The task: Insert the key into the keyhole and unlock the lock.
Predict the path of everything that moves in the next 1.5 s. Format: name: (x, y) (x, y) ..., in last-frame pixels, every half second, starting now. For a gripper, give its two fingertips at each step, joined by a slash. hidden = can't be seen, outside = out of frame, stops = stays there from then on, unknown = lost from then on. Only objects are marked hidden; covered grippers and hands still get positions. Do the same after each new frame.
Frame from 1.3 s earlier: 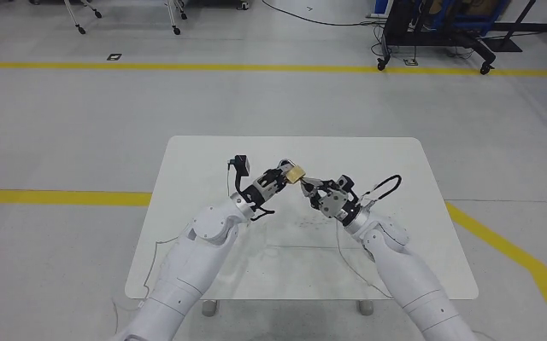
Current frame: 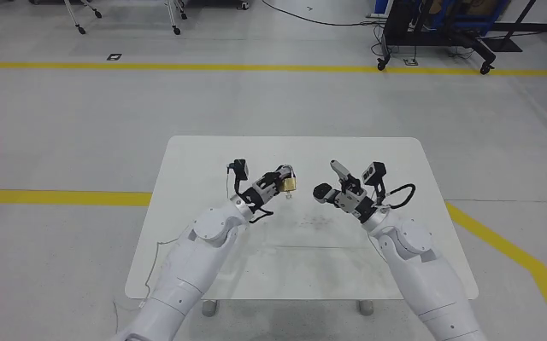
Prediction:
brass padlock: (288, 181) (304, 217) (297, 219) (297, 219)
small silver key: (289, 194) (309, 226) (302, 229) (302, 229)
robot's left gripper: (293, 167)/(293, 167) (304, 207)/(304, 207) (285, 211)/(304, 195) (258, 164)/(277, 157)
robot's right gripper: (334, 160)/(315, 189) (357, 156)/(336, 184) (357, 156)/(336, 184) (376, 144)/(356, 166)

